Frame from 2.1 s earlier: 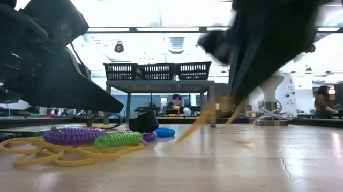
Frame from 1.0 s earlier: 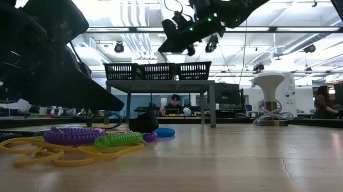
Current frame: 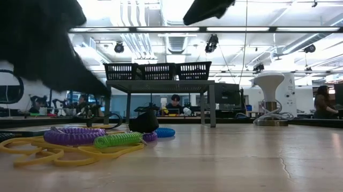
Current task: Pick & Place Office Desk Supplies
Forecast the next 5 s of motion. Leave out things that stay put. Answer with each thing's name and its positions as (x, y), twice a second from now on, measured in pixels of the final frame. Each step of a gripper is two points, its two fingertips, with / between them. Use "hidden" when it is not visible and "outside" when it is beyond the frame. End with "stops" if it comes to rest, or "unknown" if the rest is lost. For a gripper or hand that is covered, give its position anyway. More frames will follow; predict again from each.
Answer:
yellow crayon box: (85, 129) (85, 129) (85, 129) (85, 129) (85, 129) (84, 129) (83, 130) (83, 130) (85, 128) (99, 117) (103, 126)
blue spiral wristband: (161, 132) (161, 132) (161, 132) (161, 132) (161, 132) (162, 132) (167, 133) stops
robot's left gripper: (109, 93)/(108, 90) (89, 56)/(89, 51) (95, 96)/(90, 93) (84, 109)/(79, 110) (63, 121)/(65, 123) (89, 124)/(89, 124) (96, 120)/(96, 119) (84, 129)/(84, 129) (86, 130)/(86, 130) (88, 128)/(88, 128) (91, 111)/(91, 110)
robot's right gripper: (185, 21)/(186, 23) (214, 75)/(211, 75) (203, 80)/(202, 80) (203, 80)/(202, 80) (203, 80)/(202, 80) (199, 81)/(198, 82) (177, 90)/(177, 92) (139, 125)/(140, 119) (125, 132)/(124, 121) (116, 110)/(119, 104) (122, 101)/(127, 97)

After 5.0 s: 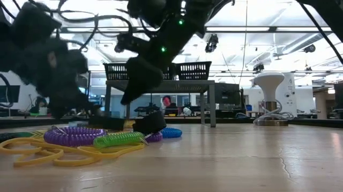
yellow crayon box: (103, 126) (103, 126) (103, 126) (103, 126) (114, 122) (118, 106) (132, 83) (135, 86) (136, 85) (133, 62) (132, 51)
yellow crayon box: (124, 133) (124, 133) (124, 133) (124, 133) (133, 133) stops
curled black strap: (150, 124) (150, 124) (150, 124) (150, 124) (158, 123) stops
black strap loop: (106, 123) (106, 123) (106, 123) (106, 123) (112, 123) stops
blue spiral wristband: (168, 133) (168, 133) (168, 133) (168, 133) (178, 133) stops
purple spiral wristband: (146, 137) (146, 137) (146, 137) (146, 137) (153, 137) stops
robot's left gripper: (91, 111)/(91, 110) (99, 104)/(99, 104) (75, 115)/(75, 115) (73, 125)/(73, 125) (82, 132)/(82, 132) (89, 100)/(89, 100) (109, 69)/(108, 68) (128, 79)/(129, 78) (139, 81)/(140, 82) (137, 51)/(138, 50) (138, 18)/(139, 18)
robot's right gripper: (122, 101)/(127, 97) (131, 111)/(138, 109) (127, 116)/(135, 124) (127, 118)/(137, 129) (124, 114)/(133, 125) (133, 93)/(134, 94) (147, 75)/(148, 74) (149, 74)/(150, 74) (149, 75)/(150, 74) (180, 46)/(184, 46) (203, 81)/(206, 77)

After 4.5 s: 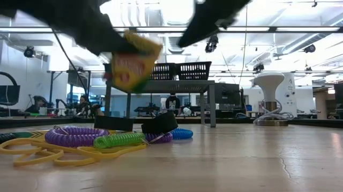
yellow crayon box: (133, 62) (132, 51) (131, 48) (134, 62) (132, 66) (129, 69) (128, 71) stops
robot's left gripper: (137, 51)/(138, 50) (138, 18)/(139, 18) (132, 44)/(132, 44) (138, 62)/(138, 62) (137, 67)/(138, 66) (137, 66)/(137, 66) (137, 66)/(137, 66) (136, 63)/(137, 64) (119, 51)/(122, 52) (106, 71)/(107, 71) (114, 72)/(114, 72)
robot's right gripper: (180, 46)/(184, 46) (203, 81)/(206, 77) (210, 91)/(213, 89) (203, 87)/(205, 86) (204, 90)/(205, 90) stops

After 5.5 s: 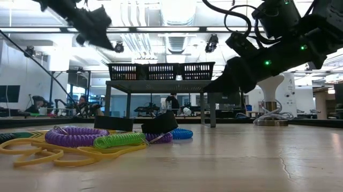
curled black strap: (160, 123) (160, 123) (160, 123) (165, 122) (159, 57) (161, 50) hidden hidden hidden hidden hidden
blue spiral wristband: (178, 133) (178, 133) (178, 133) (178, 133) (178, 133) (178, 133) (178, 133) (178, 133) (178, 133) (178, 133) (181, 104)
robot's left gripper: (114, 50)/(114, 50) (99, 19)/(99, 19) (107, 81)/(107, 81) (117, 96)/(117, 96) (112, 100)/(111, 97) (112, 103)/(113, 101) (111, 106)/(111, 105) (109, 108)/(110, 107) stops
robot's right gripper: (203, 92)/(204, 91) (188, 70)/(188, 72) (181, 93)/(181, 98) (165, 133)/(168, 130) (159, 66)/(159, 66) (153, 50)/(153, 50) (157, 56)/(160, 58) (154, 22)/(156, 27) (180, 95)/(183, 98) (177, 130)/(179, 128) (182, 112)/(182, 112)

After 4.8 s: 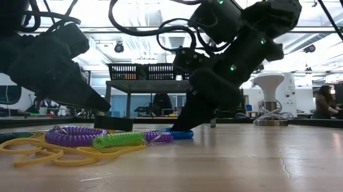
black strap loop: (114, 123) (114, 123) (114, 123) (114, 123) (114, 123) (114, 123) (114, 123) (114, 123) (130, 94) (151, 56) (162, 48)
blue spiral wristband: (178, 134) (185, 60) (192, 57) (192, 71) hidden hidden hidden hidden hidden hidden hidden
robot's left gripper: (108, 109)/(109, 108) (108, 110)/(108, 109) (107, 111)/(108, 110) (107, 111)/(108, 110) (108, 110)/(109, 109) (129, 64)/(130, 58) (94, 98)/(90, 96) (103, 114)/(103, 110) (104, 127)/(103, 127) (151, 28)/(151, 27) (156, 54)/(157, 54)
robot's right gripper: (173, 137)/(174, 136) (185, 56)/(185, 55) (192, 56)/(193, 56) (190, 66)/(194, 67) (189, 31)/(191, 34) (231, 17)/(219, 27) (193, 83)/(190, 83) (190, 75)/(188, 76) stops

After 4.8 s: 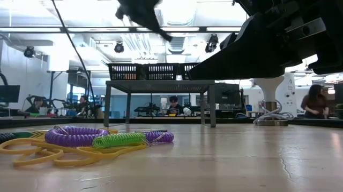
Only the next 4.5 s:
yellow crayon box: (135, 133) (135, 133) (135, 133) (135, 133) (135, 133) (135, 133) (135, 133) (135, 133) (146, 133) (188, 131)
black strap loop: (163, 34) (162, 68) hidden hidden hidden hidden hidden hidden hidden hidden
robot's left gripper: (158, 34)/(158, 34) (155, 65)/(157, 64) (153, 54)/(160, 49) (138, 33)/(139, 25) (106, 91)/(105, 86) (97, 100)/(98, 100) (96, 123)/(96, 122) (109, 117)/(109, 117) (105, 124)/(105, 124) (140, 98)/(140, 98)
robot's right gripper: (190, 77)/(189, 77) (194, 85)/(192, 85) (194, 86)/(192, 86) (194, 85)/(192, 84) (187, 76)/(185, 77) (193, 90)/(191, 90) (175, 116)/(177, 119) (149, 102)/(153, 109) (158, 135)/(163, 133) (212, 101)/(216, 100)

